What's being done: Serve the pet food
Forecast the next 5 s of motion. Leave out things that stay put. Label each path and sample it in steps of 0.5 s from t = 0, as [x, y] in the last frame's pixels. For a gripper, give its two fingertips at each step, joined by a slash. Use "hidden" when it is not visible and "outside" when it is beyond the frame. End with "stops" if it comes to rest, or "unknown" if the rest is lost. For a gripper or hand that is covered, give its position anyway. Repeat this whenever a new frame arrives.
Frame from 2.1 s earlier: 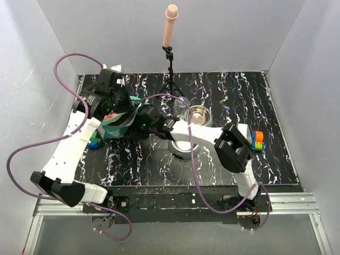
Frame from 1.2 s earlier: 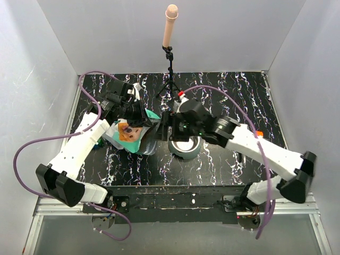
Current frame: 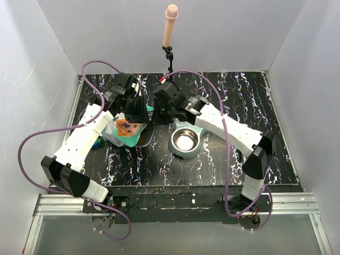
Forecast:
teal pet food bag: [129, 129] [128, 128] [129, 128] [127, 124] [127, 123] [127, 123] [121, 121] [126, 124] [126, 125] [126, 124] [123, 123]
robot's left gripper: [143, 122]/[148, 121] [139, 122]/[150, 121] [143, 123]/[146, 123] [140, 114]/[141, 114] [137, 110]/[138, 110] [137, 109]/[138, 109] [133, 111]/[134, 111] [141, 120]/[142, 120] [141, 117]/[142, 117] [140, 114]/[141, 114] [134, 111]/[139, 111]
robot's right gripper: [152, 122]/[152, 122] [152, 121]/[152, 121] [152, 121]/[152, 121] [150, 117]/[152, 118] [160, 132]/[165, 133] [150, 140]/[154, 142] [128, 134]/[131, 135] [150, 143]/[157, 144] [149, 134]/[160, 134] [146, 124]/[153, 123] [144, 119]/[144, 119]

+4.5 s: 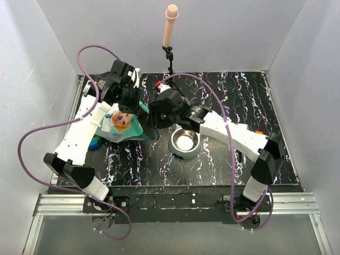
robot's left gripper: [140, 114]/[141, 114] [135, 111]/[139, 111] [127, 115]/[138, 116] [129, 110]/[130, 110] [130, 112]/[131, 112] [136, 114]/[137, 114] [137, 114]/[138, 114] [139, 115]/[140, 115] [140, 117]/[141, 116] stops
robot's right gripper: [147, 125]/[154, 124] [144, 119]/[144, 119] [141, 116]/[141, 116] [139, 114]/[155, 114] [220, 131]/[236, 138] [240, 137]/[252, 149] [238, 139]/[247, 152] [236, 145]/[246, 157] [230, 145]/[235, 154] [232, 146]/[234, 152] [237, 150]/[238, 152]

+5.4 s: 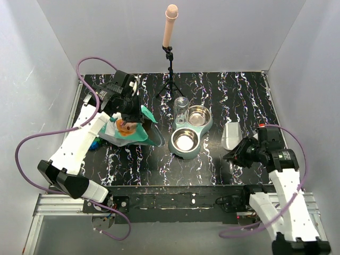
metal scoop: [231, 142] [183, 140] [163, 138] [154, 132] [152, 129] [158, 134] [155, 134] [151, 134] [143, 132] [146, 133] [153, 135]
robot's left gripper: [142, 121]/[143, 121] [144, 123]/[145, 123] [145, 124]/[146, 124] [142, 118]/[143, 118] [144, 113]/[145, 113] [154, 118]/[155, 118] [155, 116]/[155, 116] [151, 126]/[152, 125] [144, 122]/[145, 121] [146, 121]/[147, 120] [145, 123]/[146, 123]
robot's right gripper: [224, 157]/[227, 159] [188, 161]/[190, 161] [174, 156]/[177, 155] [165, 154]/[168, 152] [159, 137]/[162, 136] [166, 142]/[169, 142] [163, 138]/[166, 137] [156, 145]/[159, 145] [141, 137]/[143, 137] [141, 138]/[143, 138] [156, 143]/[158, 144]

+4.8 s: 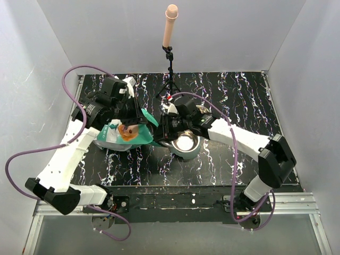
teal pet food bag: [127, 132] [127, 133] [128, 134] [128, 134] [131, 136] [135, 139] [131, 135] [125, 129] [121, 126] stops
metal scoop: [152, 135] [154, 136] [156, 137] [158, 137] [163, 140] [168, 143] [160, 133] [150, 119] [143, 110] stops
robot's left gripper: [147, 121]/[147, 121] [143, 124]/[144, 124] [144, 124]/[145, 123] [143, 123]/[144, 122] [144, 121]/[145, 121] [145, 117]/[146, 117] [157, 137]/[168, 140] [142, 129]/[155, 131] [120, 112]/[138, 110] [117, 102]/[132, 101] [119, 98]/[124, 98]
robot's right gripper: [151, 141]/[153, 141] [160, 146]/[162, 146] [160, 146]/[162, 147] [162, 147]/[163, 148] [163, 146]/[163, 148] [168, 148]/[169, 150] [166, 143]/[168, 145] [150, 121]/[151, 123] [143, 118]/[144, 120] stops

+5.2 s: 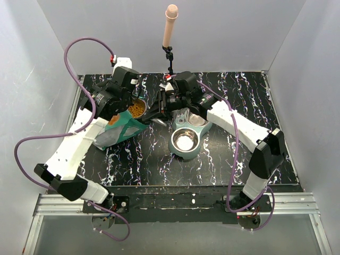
teal pet food bag: [121, 126] [123, 128] [126, 128] [126, 128] [125, 129] [125, 131] [129, 132] [130, 132] [131, 132] [130, 134] [130, 135]
metal scoop: [142, 111] [159, 122] [185, 133] [199, 144] [200, 144] [201, 142] [199, 138] [200, 136] [205, 137] [191, 143] [178, 142]
robot's left gripper: [121, 98]/[122, 98] [127, 104]/[129, 104] [130, 106]/[131, 106] [130, 107]/[131, 107] [130, 109]/[131, 109] [131, 113]/[133, 113] [138, 113]/[139, 113] [139, 114]/[140, 114] [139, 114]/[141, 114] [147, 120]/[148, 120] [150, 124]/[151, 124]
robot's right gripper: [143, 119]/[144, 121] [165, 130]/[166, 131] [192, 146]/[193, 147] [205, 155]/[207, 157] [205, 152]/[207, 154] [206, 148]/[208, 149] [202, 141]/[204, 143] [203, 141]/[205, 142] [208, 147]/[211, 148] [205, 154]/[207, 154] [179, 148]/[182, 147]

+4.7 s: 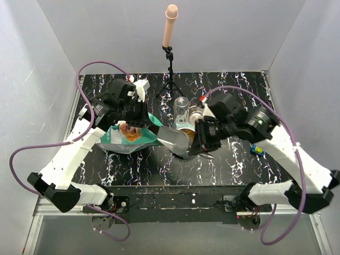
teal pet food bag: [130, 135] [130, 135] [130, 135] [131, 136] [133, 138] [130, 138] [125, 135] [119, 132] [124, 134] [128, 135] [131, 138]
metal scoop: [178, 142] [178, 142] [178, 142] [162, 136] [158, 139] [153, 143] [145, 144] [140, 142] [148, 142] [158, 143] [161, 145]
robot's left gripper: [151, 124]/[152, 124] [149, 123]/[150, 123] [149, 122]/[150, 122] [152, 126]/[153, 126] [154, 129]/[155, 129] [149, 134]/[150, 133] [145, 138]/[146, 138] [143, 138]/[144, 138] [142, 130]/[143, 130] [145, 129]/[146, 129] [145, 129]/[146, 129]
robot's right gripper: [189, 154]/[191, 154] [185, 144]/[187, 143] [188, 152]/[191, 150] [164, 143]/[167, 142] [167, 151]/[170, 151] [155, 153]/[158, 153] [146, 155]/[148, 155] [139, 153]/[141, 154] [144, 149]/[146, 150] [161, 154]/[163, 154] [166, 156]/[168, 156]

